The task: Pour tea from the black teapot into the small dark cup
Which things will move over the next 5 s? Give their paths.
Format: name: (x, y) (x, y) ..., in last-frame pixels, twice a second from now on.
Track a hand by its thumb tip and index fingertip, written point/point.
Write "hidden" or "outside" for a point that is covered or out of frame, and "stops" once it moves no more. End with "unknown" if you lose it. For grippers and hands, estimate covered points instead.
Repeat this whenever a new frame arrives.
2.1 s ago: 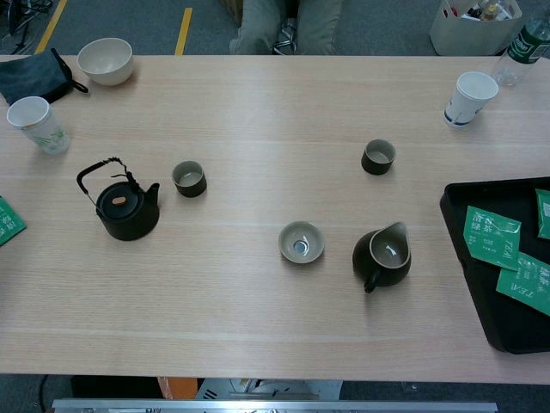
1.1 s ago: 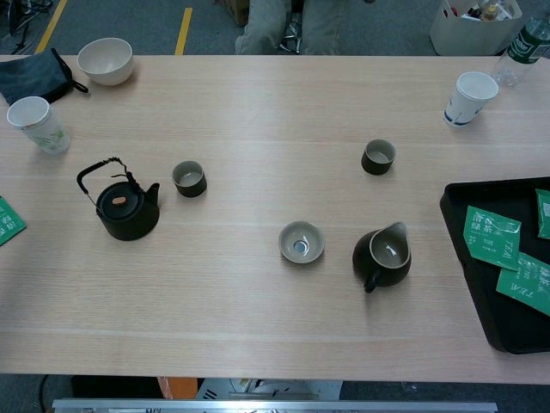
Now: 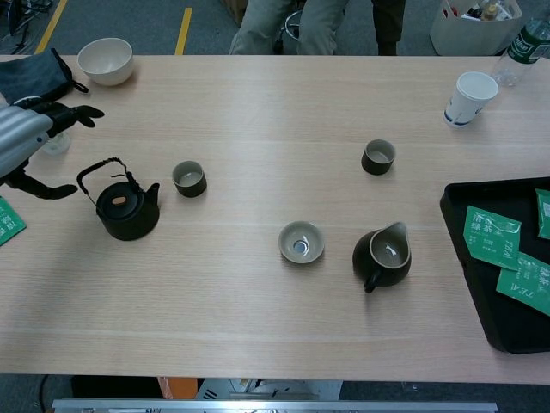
black teapot: (125, 206) (125, 206) (125, 206) (125, 206) (132, 206) (146, 207) (146, 207) (146, 207) (146, 207) (146, 209) (148, 219)
five-fingered robot hand: (77, 188)/(103, 114) (84, 191)/(115, 120) (85, 191)/(118, 125) (75, 190)/(108, 126) (94, 183)/(126, 122) (106, 171)/(139, 108) (87, 165)/(111, 118) (128, 158)/(123, 129) (145, 157)/(133, 146) (158, 171)/(140, 165) (163, 177)/(143, 174)

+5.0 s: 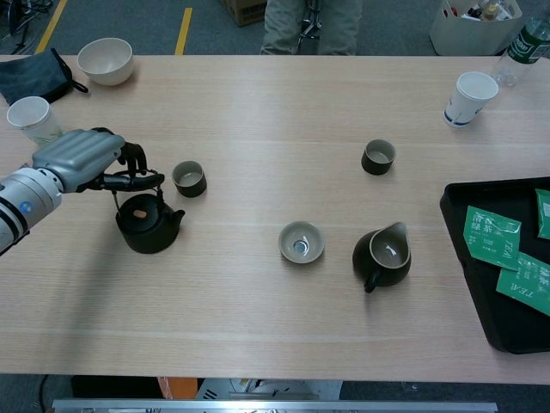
black teapot: (148, 219) (147, 229) (147, 231) (148, 233) (146, 237) (142, 253) (141, 248) (137, 235) (131, 214) (115, 184) (97, 163)
five-fingered robot hand: (163, 177)/(143, 174) (166, 190)/(144, 186) (169, 202)/(144, 197) (176, 209)/(147, 206) (176, 211)/(143, 209) (176, 224)/(142, 222) (175, 225)/(140, 222) (174, 219)/(139, 216) (171, 191)/(134, 190) (157, 153)/(118, 153) (140, 138)/(98, 135)

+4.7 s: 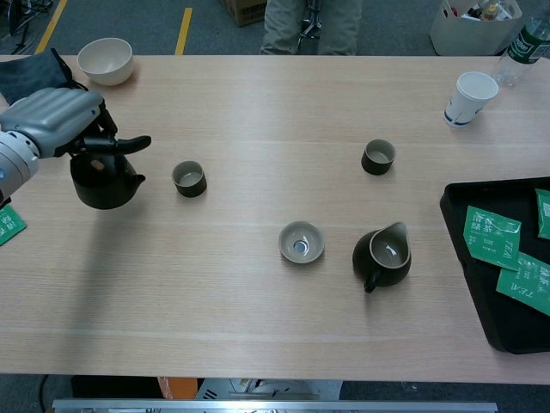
black teapot: (104, 172) (93, 157) (101, 156) (112, 154) (128, 151) (140, 147) (144, 146) (144, 145) (143, 143) (141, 142) (139, 139)
five-fingered robot hand: (150, 139)/(109, 140) (133, 138)/(91, 131) (137, 130)/(100, 126) (143, 125)/(110, 124) (158, 131)/(129, 127) (173, 132)/(148, 128) (179, 136)/(155, 131) stops

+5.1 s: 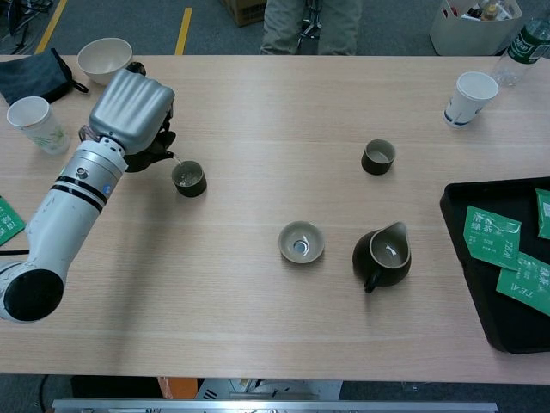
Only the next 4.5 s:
black teapot: (138, 138) (137, 141) (143, 151) (135, 148) (118, 155) (116, 165) (117, 170) stops
five-fingered robot hand: (175, 133)/(156, 129) (174, 138)/(156, 132) (177, 140)/(155, 134) (163, 134)/(139, 129) (139, 135)/(115, 130) (129, 142)/(107, 138) (132, 147)/(113, 145) (137, 141)/(129, 135) (112, 127)/(113, 91) (13, 150)/(9, 99)

